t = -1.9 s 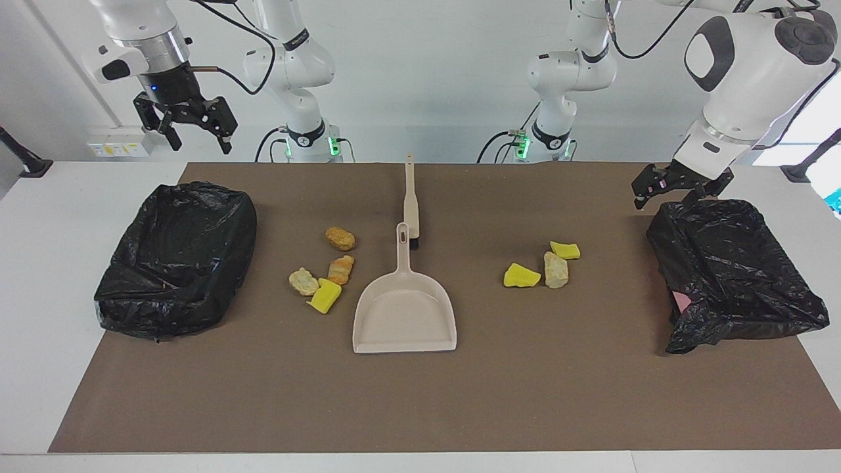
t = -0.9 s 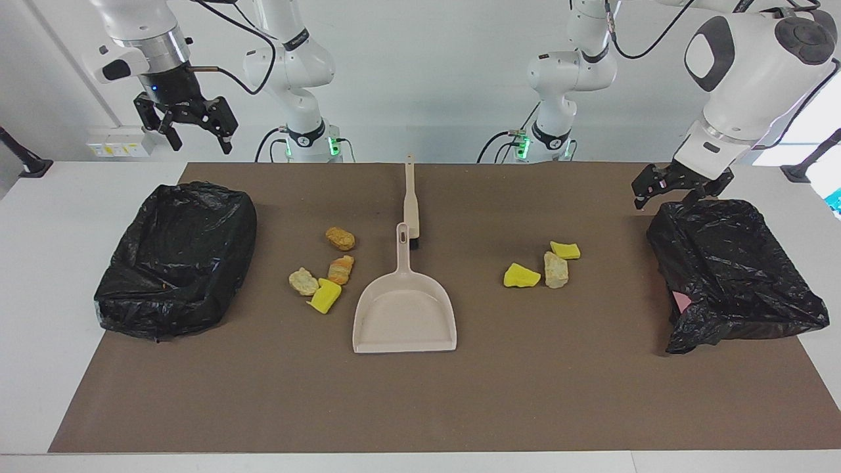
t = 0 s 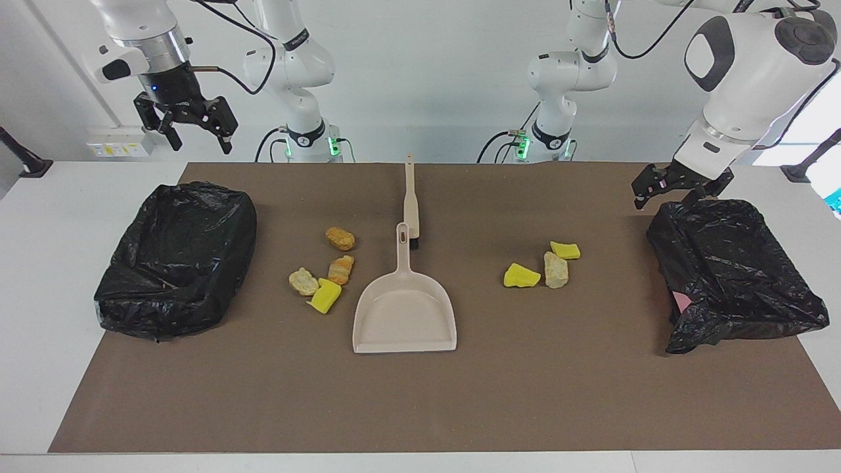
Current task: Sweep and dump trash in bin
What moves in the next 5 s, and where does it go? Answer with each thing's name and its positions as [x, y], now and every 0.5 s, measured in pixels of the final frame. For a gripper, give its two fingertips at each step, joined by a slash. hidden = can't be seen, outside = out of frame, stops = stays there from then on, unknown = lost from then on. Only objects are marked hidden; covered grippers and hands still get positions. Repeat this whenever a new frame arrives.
beige dustpan: [405, 302] [405, 302] [405, 302] [405, 302] [405, 302] [405, 302] [405, 302] [405, 303] [401, 307] [379, 308] [365, 299]
robot's left gripper: [640, 206]/[685, 205] [640, 206]/[685, 205] [640, 206]/[685, 205] [639, 206]/[684, 206] [616, 210]/[660, 213] [581, 217]/[622, 223] [529, 220]/[565, 229] [509, 213]/[543, 221] [480, 204]/[514, 212] [423, 187]/[455, 193] [392, 175]/[422, 181]
robot's right gripper: [180, 148]/[226, 151] [180, 148]/[226, 151] [180, 148]/[226, 151] [187, 146]/[234, 149] [246, 182]/[291, 179] [343, 238]/[382, 235] [378, 252]/[414, 250] [385, 254]/[408, 252] [378, 260]/[390, 257] [321, 263]/[332, 255] [296, 267]/[304, 257]

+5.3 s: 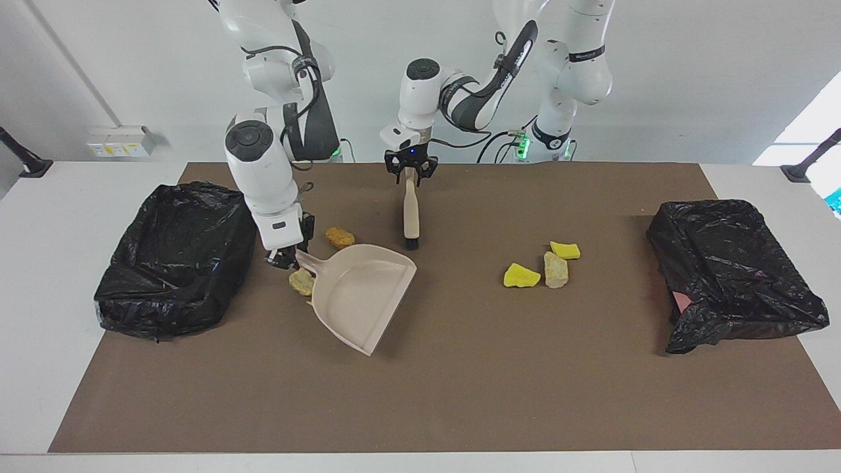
beige dustpan: [357, 294] [358, 294] [374, 287] [407, 264] [426, 261] [435, 263] [435, 263] [435, 263] [435, 262] [436, 258] [436, 255]
beige hand brush: [411, 206] [422, 210] [477, 228] [557, 247] [588, 250] [569, 252] [520, 249] [479, 236] [504, 232] [546, 212] [554, 215]
yellow sponge piece: [522, 276] [522, 276] [522, 276] [522, 276] [522, 276] [513, 275] [481, 271] [444, 265] [438, 264] [440, 260] [442, 258]
small yellow sponge piece: [565, 250] [565, 250] [565, 250] [565, 250] [559, 246] [550, 241] [545, 241] stops
bread roll with pale underside: [556, 269] [556, 269] [556, 269] [556, 269] [556, 269] [545, 270] [508, 268] [467, 258] [460, 253] stops
robot's left gripper: [395, 181]/[416, 184] [412, 186]/[420, 186] [462, 203]/[471, 201] [536, 229]/[544, 224] [571, 229]/[578, 224] [551, 232]/[560, 229] [507, 223]/[516, 223] [464, 208]/[474, 209] [489, 206]/[498, 205] [521, 193]/[528, 188] [532, 194]/[538, 188]
robot's right gripper: [296, 267]/[304, 257] [296, 267]/[303, 257] [314, 266]/[320, 255] [355, 254]/[358, 244] [381, 250]/[384, 240] stops

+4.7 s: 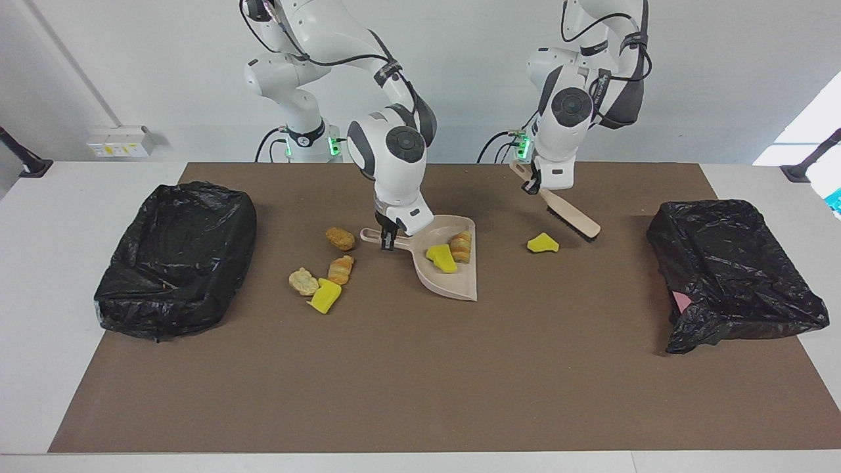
beige dustpan: [436, 255] [436, 255] [436, 255] [435, 255] [426, 259] [368, 254] [259, 239] [156, 221] [145, 218] [138, 215] [122, 201]
beige hand brush: [561, 208] [550, 218] [505, 232] [490, 238] [492, 246] [491, 238] [471, 208] [468, 194] stops
yellow sponge piece: [442, 258] [442, 258] [442, 258] [436, 266] [423, 274] [356, 268] [241, 251] [139, 230] [156, 237] [165, 238] [171, 232]
small yellow sponge piece: [543, 243] [543, 243] [491, 250] [463, 246] [441, 248] [386, 243] [281, 227] [187, 213] [193, 215] [207, 219] [213, 221]
bread roll with pale underside: [460, 247] [460, 247] [460, 247] [441, 243] [424, 243] [367, 236] [264, 218] [168, 202] [176, 207] [190, 220] [196, 226]
robot's left gripper: [532, 192]/[538, 186] [528, 200]/[535, 196] [491, 210]/[500, 210] [456, 210]/[465, 211] [479, 224]/[488, 224] [482, 219]/[490, 218] [460, 184]/[468, 184] [456, 173]/[464, 172] [454, 174]/[471, 173] [475, 190]/[506, 187] [522, 207]/[558, 205]
robot's right gripper: [386, 250]/[387, 240] [386, 251]/[387, 240] [386, 251]/[387, 241] [385, 251]/[386, 241] [379, 253]/[381, 243] [313, 241]/[318, 230] [188, 213]/[197, 203] [86, 187]/[97, 177] [72, 187]/[81, 177] [65, 189]/[73, 178] [49, 182]/[54, 169]

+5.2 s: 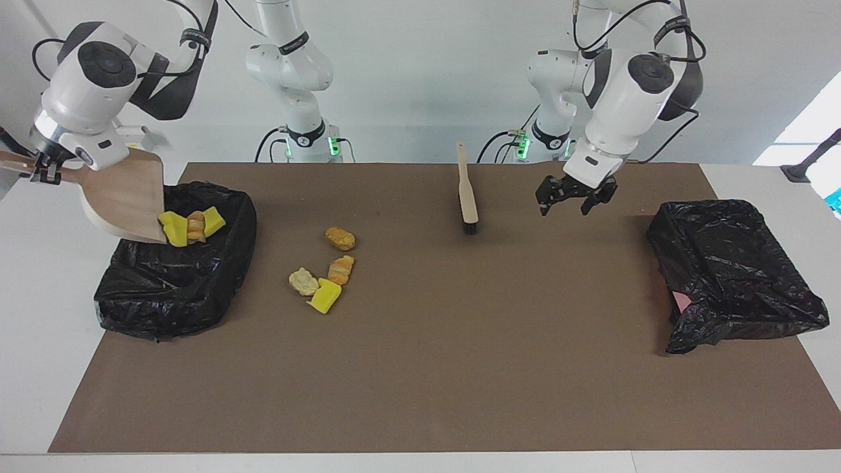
beige dustpan: [113, 192] [135, 169] [189, 166] [272, 198] [372, 250] [417, 287] [466, 318] [485, 325] stops
yellow sponge piece: [173, 227] [187, 225] [197, 224] [195, 226] [183, 244] stops
robot's left gripper: [544, 213]/[581, 212] [600, 202]/[641, 203] [618, 193]/[660, 196] [618, 193]/[660, 196] [619, 193]/[662, 196] [618, 193]/[661, 196] [617, 193]/[660, 196] [617, 193]/[660, 196] [617, 193]/[660, 196] [610, 198]/[653, 201] [549, 230]/[592, 233]
robot's right gripper: [37, 179]/[38, 166] [45, 159]/[46, 145] [106, 142]/[109, 129] [204, 167]/[212, 158] [321, 198]/[333, 192] [398, 230]/[411, 230] [454, 264]/[467, 264] [470, 274]/[482, 273] [458, 256]/[491, 254] [456, 181]/[489, 175] [449, 174]/[479, 169]

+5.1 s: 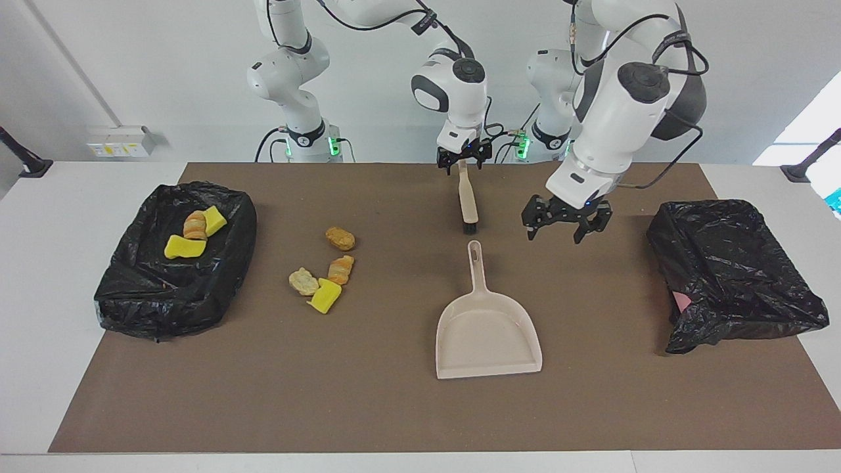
beige dustpan: [488, 326] [488, 326] [488, 326] [494, 327] [505, 316] [492, 296] [468, 272] [440, 241] [439, 245] [439, 245] [434, 237]
beige hand brush: [468, 193] [467, 192] [460, 193] [413, 202] [331, 231] [300, 254] [304, 266] [370, 251] [404, 237] [369, 219] [352, 214]
brown nugget: [340, 239] [340, 239] [340, 239] [340, 239] [340, 239] [340, 239] [344, 238] [360, 234] [379, 230] stops
small striped croissant: [340, 269] [340, 269] [340, 269] [340, 269] [340, 269] [340, 269] [352, 264] [398, 245] [432, 234] [434, 234] [429, 227]
pale bread piece: [304, 281] [304, 281] [304, 281] [304, 281] [304, 281] [306, 281] [325, 277] [393, 263] [435, 254] [435, 255] [428, 247]
notched yellow sponge piece: [325, 296] [325, 296] [325, 296] [325, 296] [325, 296] [325, 296] [338, 298] [384, 308] stops
robot's left gripper: [530, 238]/[572, 241] [477, 277]/[515, 278] [462, 276]/[494, 276] [475, 278]/[487, 278] [499, 263]/[512, 264] [511, 244]/[523, 248] [508, 230]/[516, 239] [478, 212]/[484, 221] [478, 220]/[483, 228] [482, 224]/[486, 233] [472, 217]/[476, 226]
robot's right gripper: [450, 174]/[479, 168] [455, 170]/[466, 168] [454, 172]/[462, 171] [411, 167]/[420, 166] [332, 197]/[343, 198] [257, 230]/[267, 230] [296, 233]/[306, 231] [355, 225]/[363, 222] [399, 210]/[408, 207] [350, 178]/[360, 176] [340, 181]/[350, 181]

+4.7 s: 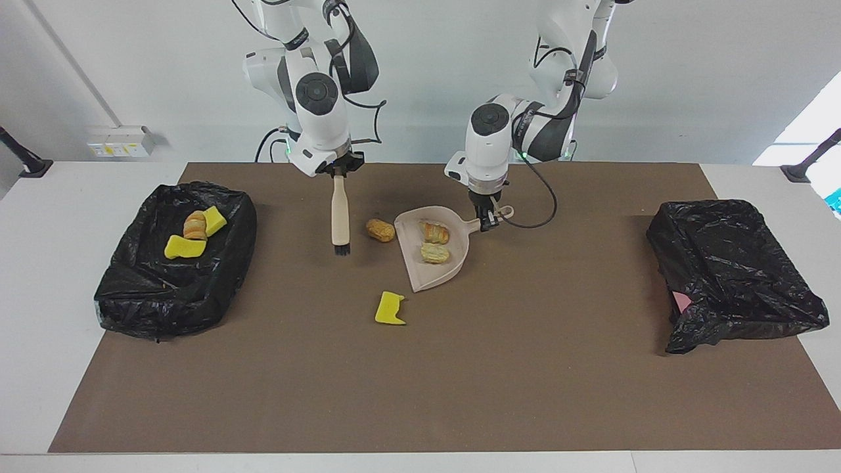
beige dustpan: [439, 243] [430, 233] [430, 233] [444, 251] [451, 266] [446, 267] [443, 263] [442, 261] [445, 261] [461, 264] [495, 270]
beige hand brush: [340, 210] [364, 217] [399, 221] [359, 260] [362, 293] [396, 288] [402, 267] [384, 237] [379, 206] [390, 199] [419, 194]
brown nugget: [380, 230] [383, 230] [416, 231] [434, 252] [442, 268] [440, 268] [436, 261] [431, 258] [433, 258] [449, 262] [484, 266]
small striped croissant: [435, 233] [425, 222] [430, 219] [445, 236] [452, 249] [448, 249] [443, 244] [439, 242] [441, 242] [457, 246] [488, 249]
pale bread piece: [435, 254] [424, 242] [433, 244] [455, 263] [466, 278] [462, 279] [459, 271] [456, 268] [458, 270] [474, 276] [507, 283]
notched yellow sponge piece: [389, 309] [389, 309] [389, 309] [389, 309] [394, 304] [416, 283] [422, 271] [410, 271] [411, 270] [428, 271] [464, 274]
robot's left gripper: [479, 221]/[483, 230] [468, 212]/[471, 221] [469, 213]/[472, 221] [486, 225]/[491, 234] [496, 242]/[503, 251] [491, 240]/[497, 248] [486, 234]/[491, 242] [483, 234]/[489, 243] [484, 235]/[489, 243] [504, 246]/[510, 256] [544, 256]/[550, 266]
robot's right gripper: [335, 176]/[344, 175] [361, 186]/[370, 186] [395, 191]/[403, 190] [341, 227]/[351, 225] [314, 282]/[322, 277] [367, 261]/[375, 256] [393, 237]/[402, 233] [364, 198]/[374, 197] [369, 169]/[379, 169] [376, 166]/[385, 166] [412, 159]/[421, 159]

